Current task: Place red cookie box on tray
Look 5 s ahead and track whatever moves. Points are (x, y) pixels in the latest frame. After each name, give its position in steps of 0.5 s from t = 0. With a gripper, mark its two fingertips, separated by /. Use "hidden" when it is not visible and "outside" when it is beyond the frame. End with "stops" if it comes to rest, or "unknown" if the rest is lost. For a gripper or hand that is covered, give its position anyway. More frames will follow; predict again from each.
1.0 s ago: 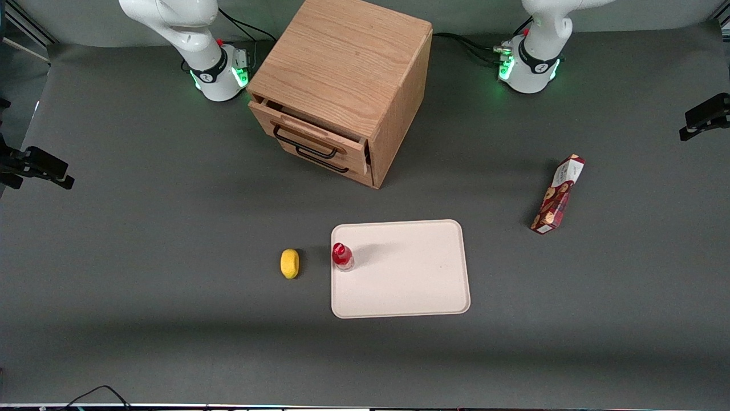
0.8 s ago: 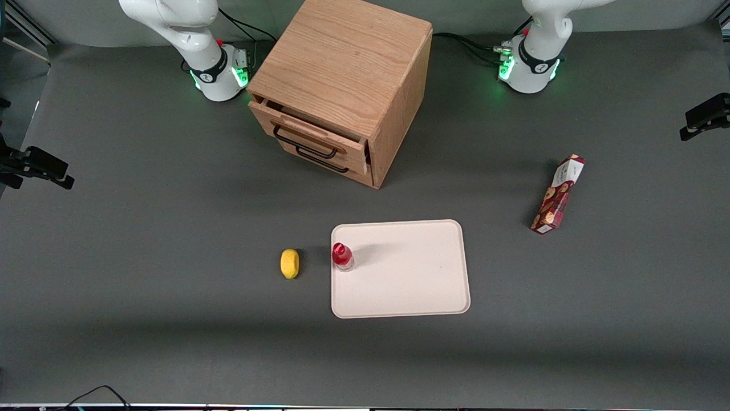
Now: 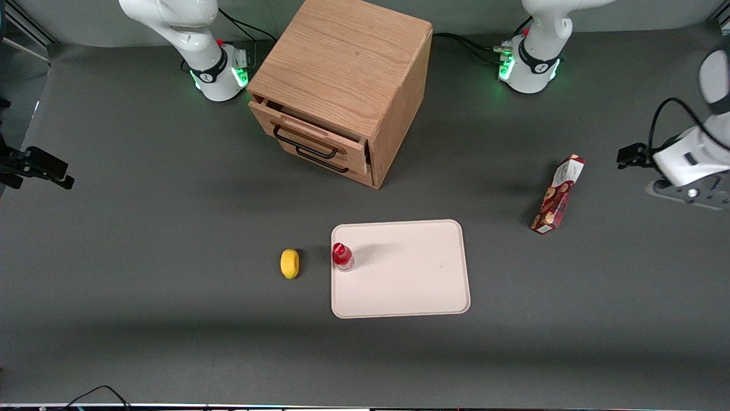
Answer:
red cookie box: (558, 195) (558, 195) (558, 195) (560, 195) (568, 194) (553, 205) (498, 233) (461, 253) (452, 260) stops
gripper: (624, 164)/(668, 173) (576, 175)/(610, 188) (550, 186)/(577, 198) (551, 195)/(559, 199) (563, 197)/(564, 198) (558, 202)/(560, 203) (488, 234)/(490, 234) (455, 261)/(457, 261) (446, 267)/(453, 266) (448, 274)/(480, 271) (551, 229)/(596, 230)

